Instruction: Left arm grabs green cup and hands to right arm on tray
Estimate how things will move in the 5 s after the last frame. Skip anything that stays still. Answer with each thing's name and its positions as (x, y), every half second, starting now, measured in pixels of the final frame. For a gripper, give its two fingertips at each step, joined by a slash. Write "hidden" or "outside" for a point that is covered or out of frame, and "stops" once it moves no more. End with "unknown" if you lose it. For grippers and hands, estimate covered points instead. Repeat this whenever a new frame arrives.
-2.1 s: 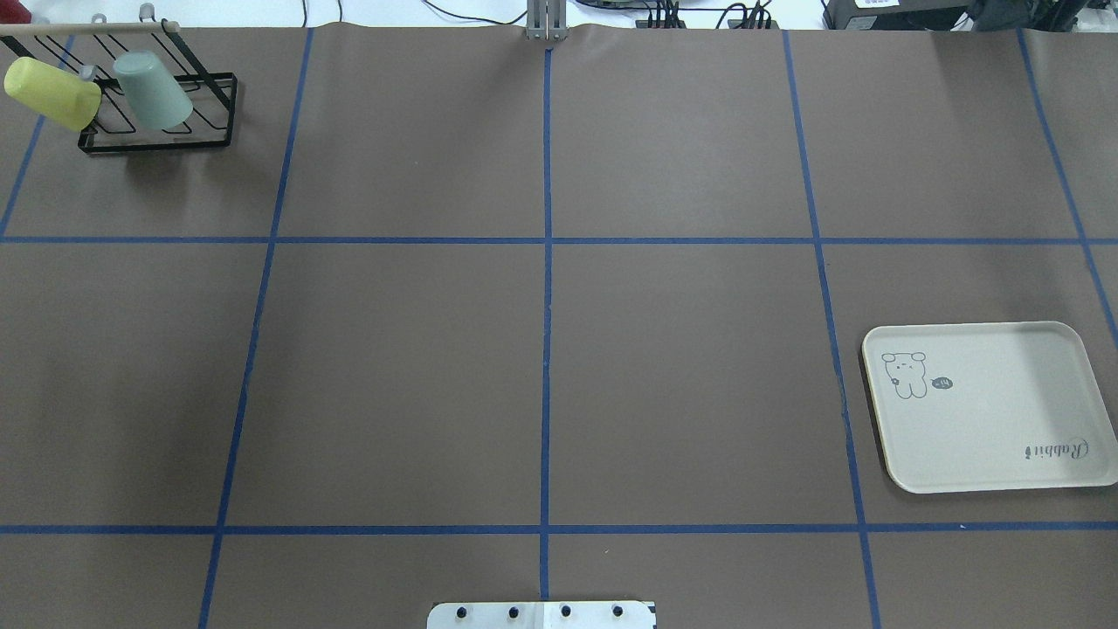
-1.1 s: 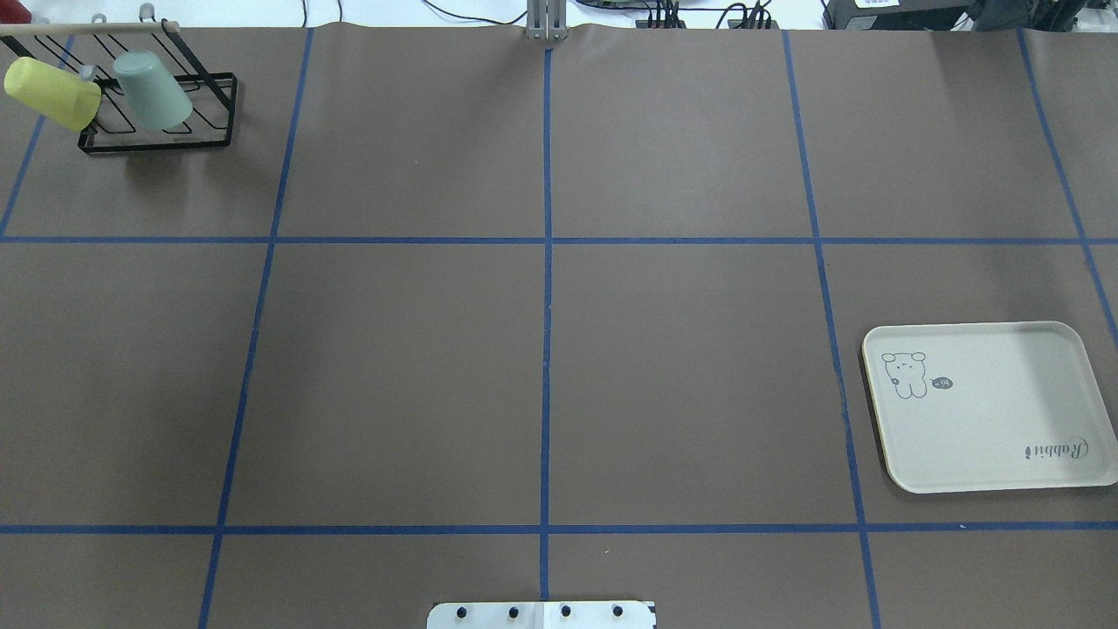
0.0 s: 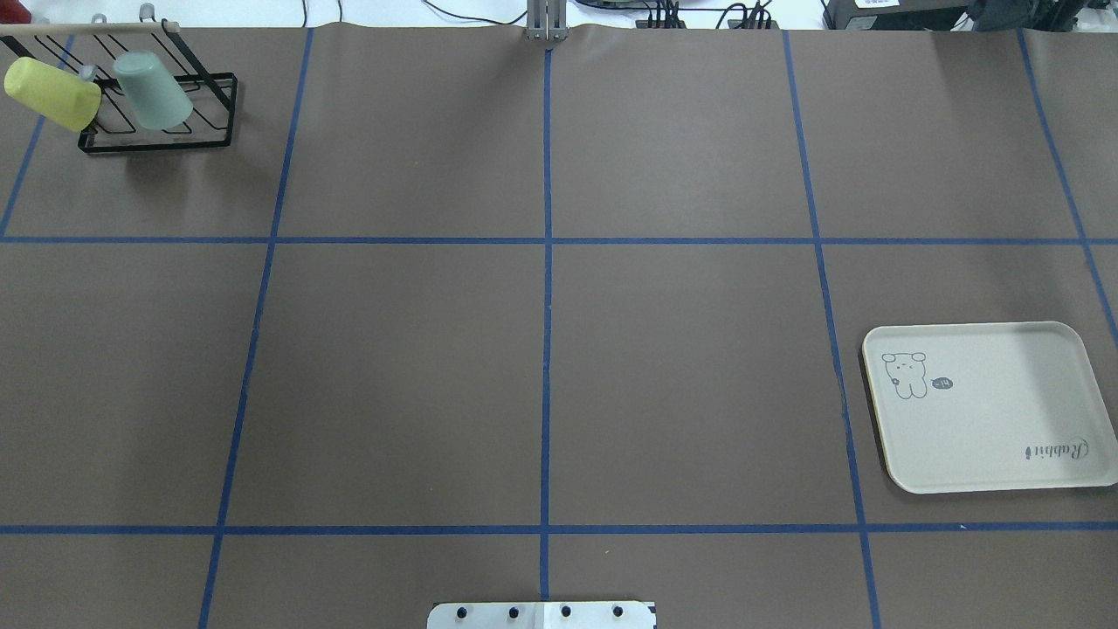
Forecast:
pale green cup: (152, 91) (152, 91) (152, 91) (152, 91) (152, 91) (152, 91) (152, 91) (153, 90) (155, 90) (153, 84) (142, 66)
robot's left gripper: outside outside/(49, 97) (27, 91)/(101, 88) (90, 90)/(160, 87) (102, 90)/(171, 88) (103, 82)/(171, 80) (111, 78)/(179, 76) (114, 79)/(180, 77) (119, 79)/(177, 78) (127, 76)/(174, 74) (109, 54)/(157, 54)

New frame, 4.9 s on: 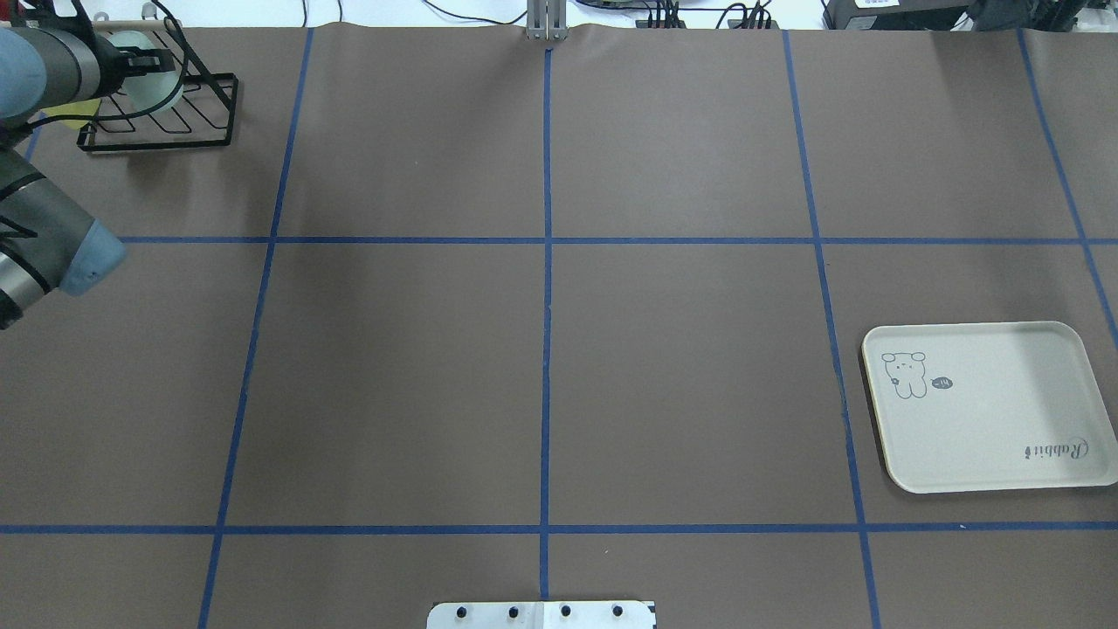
pale green cup: (145, 70) (131, 47) (120, 27) (107, 9) hidden (187, 7) (259, 40) (340, 82) (390, 118) (442, 141) (473, 144)
robot's left gripper: (114, 60)/(162, 59) (95, 33)/(146, 33) (83, 12)/(135, 12) outside outside outside (236, 46)/(262, 8) (322, 95)/(336, 45) (379, 137)/(388, 82) (433, 172)/(437, 111) (464, 172)/(463, 106)
robot's right gripper: outside outside outside outside outside (1116, 118)/outside (1022, 85)/(1072, 106) (910, 85)/(949, 119) (810, 121)/(844, 147) (710, 146)/(746, 164) (659, 171)/(693, 182)

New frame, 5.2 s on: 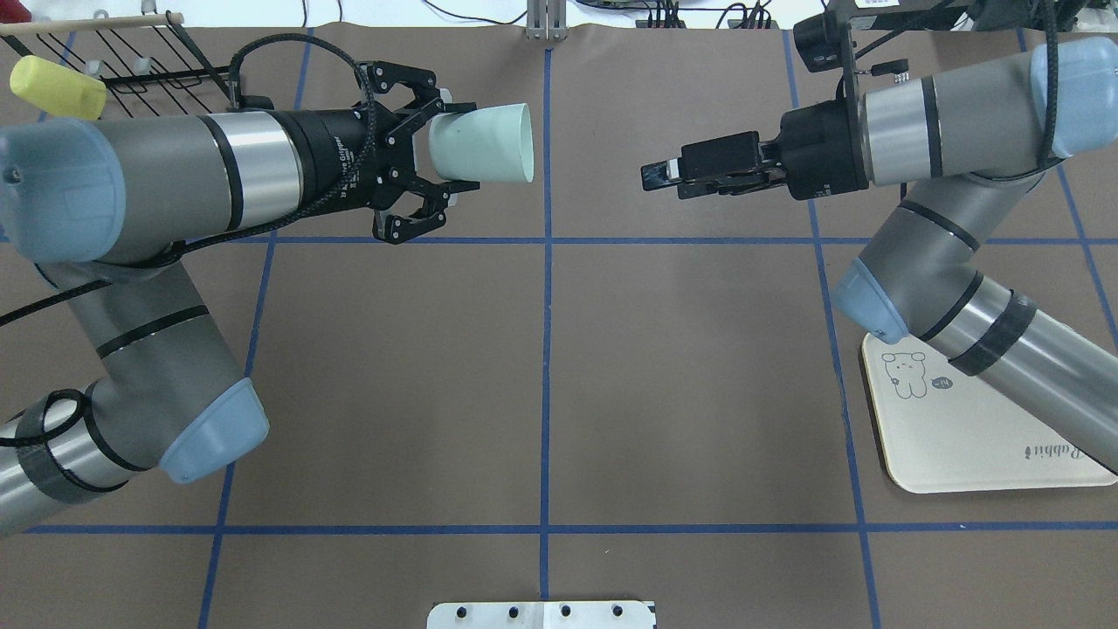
pale green cup: (482, 143) (515, 167) (535, 181) (552, 195) (564, 210) (568, 221) (572, 230) (576, 233) (575, 235) (588, 226) (611, 208)
robot's left gripper: (474, 179)/(472, 112) (506, 205)/(504, 136) (526, 219)/(523, 149) (542, 231)/(539, 160) (555, 249)/(553, 180) (557, 255)/(556, 185) (561, 264)/(561, 195) (565, 269)/(564, 200) (565, 270)/(564, 202) (560, 277)/(559, 199) (554, 286)/(554, 192)
robot's right gripper: (646, 178)/(679, 187) (616, 202)/(646, 207) (616, 203)/(644, 209) (612, 209)/(639, 214) (608, 213)/(634, 218) (603, 217)/(624, 220) (597, 215)/(614, 218) (593, 218)/(605, 220) (595, 221)/(601, 222) stops

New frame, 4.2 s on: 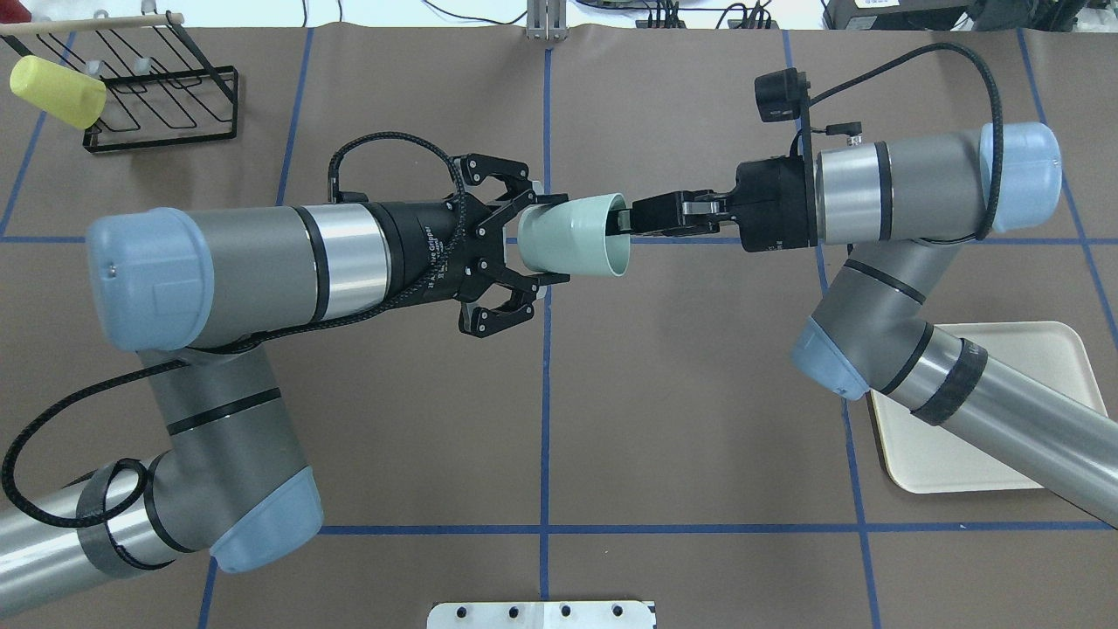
pale green cup: (575, 236) (597, 218) (620, 201) (643, 183) (729, 115) (855, 117) (909, 138) (960, 160) (999, 207) (1024, 287) (1033, 343)
robot's left gripper: (564, 271)/(563, 202) (555, 285)/(554, 191) (553, 286)/(554, 192) (549, 285)/(549, 192) (540, 282)/(547, 191) (525, 285)/(538, 198) (511, 289)/(525, 205) (508, 290)/(522, 207) (507, 291)/(521, 209) (498, 291)/(519, 213) (470, 287)/(511, 225)
robot's right gripper: (596, 222)/(600, 223) (601, 223)/(602, 224) (610, 218)/(612, 218) (661, 190)/(663, 191) (753, 117)/(755, 118) (881, 115)/(882, 115) (941, 157)/(943, 157) (980, 160)/(982, 160) (1044, 200)/(1046, 199) (1073, 295)/(1075, 293) (1048, 332)/(1050, 331)

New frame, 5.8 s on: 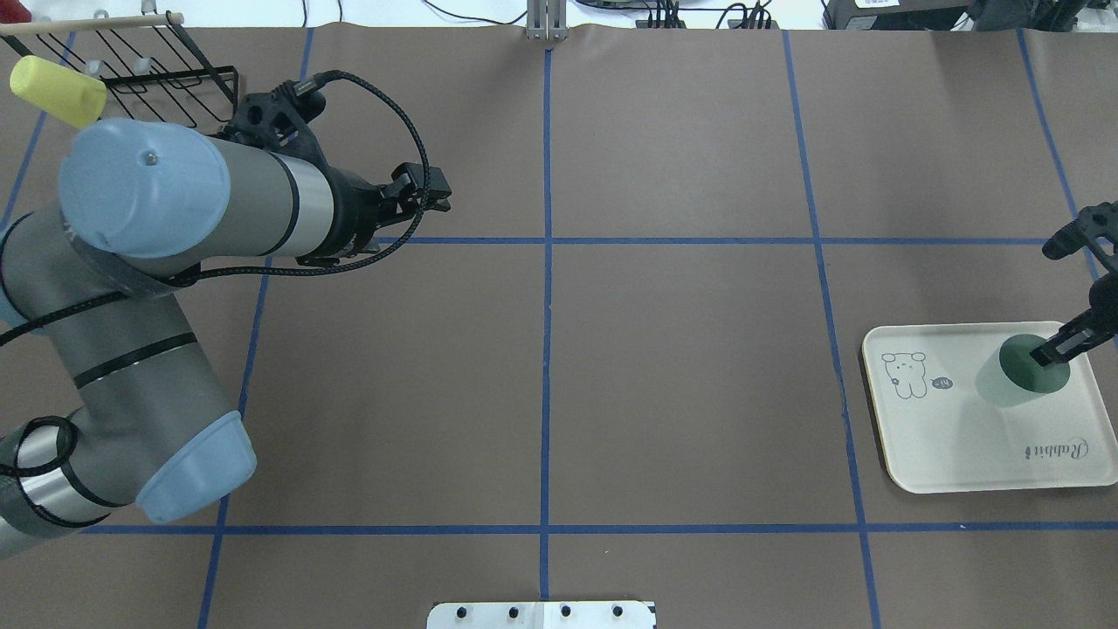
pale green cup: (1024, 370) (1020, 378) (1016, 386) (1012, 394) stops
robot's left gripper: (380, 242)/(444, 204) (315, 215)/(386, 184) (215, 193)/(291, 171) (94, 170)/(176, 161) outside/(46, 177) outside outside outside outside stops
robot's right gripper: (1038, 358)/(1040, 357) (1028, 372)/(1030, 370) (1019, 377)/(1027, 371) (1026, 368)/(1066, 342) (1072, 306)/outside (1113, 219)/outside outside outside outside outside outside

